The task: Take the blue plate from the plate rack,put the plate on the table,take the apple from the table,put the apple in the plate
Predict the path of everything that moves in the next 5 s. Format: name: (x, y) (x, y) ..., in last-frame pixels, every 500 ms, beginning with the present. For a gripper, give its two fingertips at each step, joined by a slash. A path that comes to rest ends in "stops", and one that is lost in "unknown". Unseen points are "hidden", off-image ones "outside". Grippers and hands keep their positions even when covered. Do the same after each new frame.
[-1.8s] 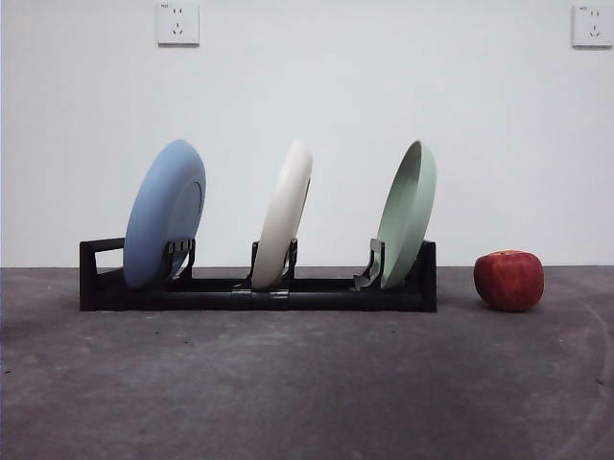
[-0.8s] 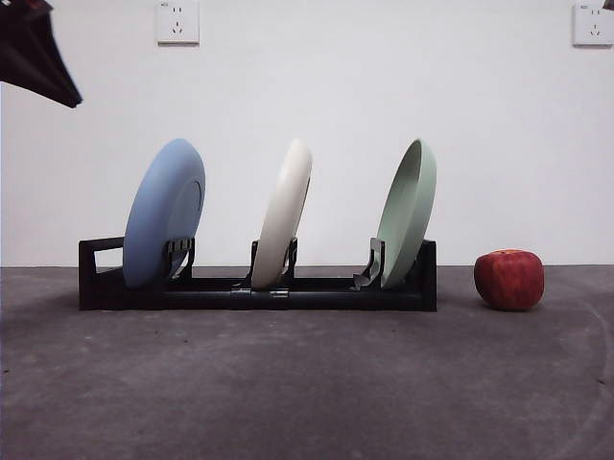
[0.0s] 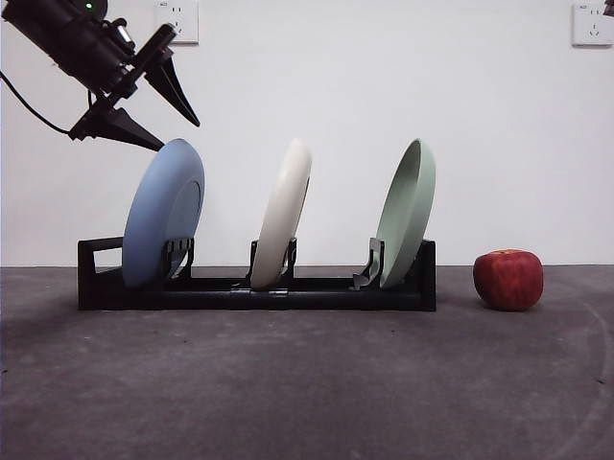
blue plate: (164, 215) (165, 212) (161, 126) (159, 17) (189, 36) (238, 193) (228, 337) (228, 356) stops
red apple: (508, 281) (508, 281) (508, 281) (508, 281) (508, 281) (508, 281) (508, 281) (508, 281) (508, 281) (508, 281) (485, 207)
left gripper: (165, 150)/(199, 126) (183, 143)/(192, 143) outside outside outside (315, 146)/(322, 142) (300, 349)/(309, 343) (300, 212)/(331, 201) outside outside outside
right gripper: outside outside outside outside outside outside outside (550, 150)/(612, 172) (498, 192)/(571, 213) (469, 253)/(548, 270) (457, 195)/(526, 216)

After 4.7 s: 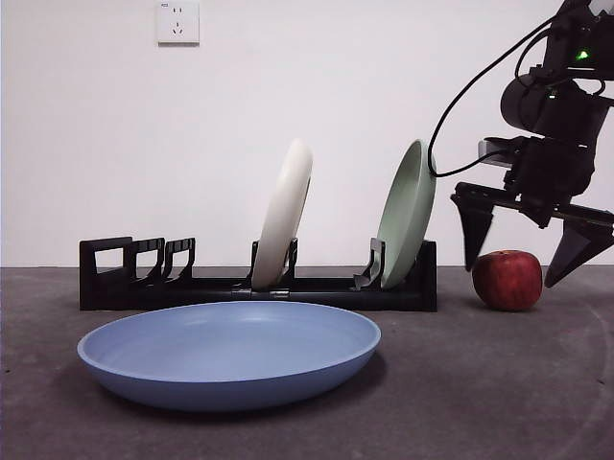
red apple: (508, 281) (474, 174) (371, 144) (224, 247) (215, 294) (216, 309) stops
right gripper: (468, 271)/(547, 287) (452, 161)/(517, 184) (355, 130)/(419, 157) (198, 239)/(276, 258) (189, 292)/(266, 301) (174, 309)/(291, 316) (212, 120)/(350, 144) outside outside outside outside

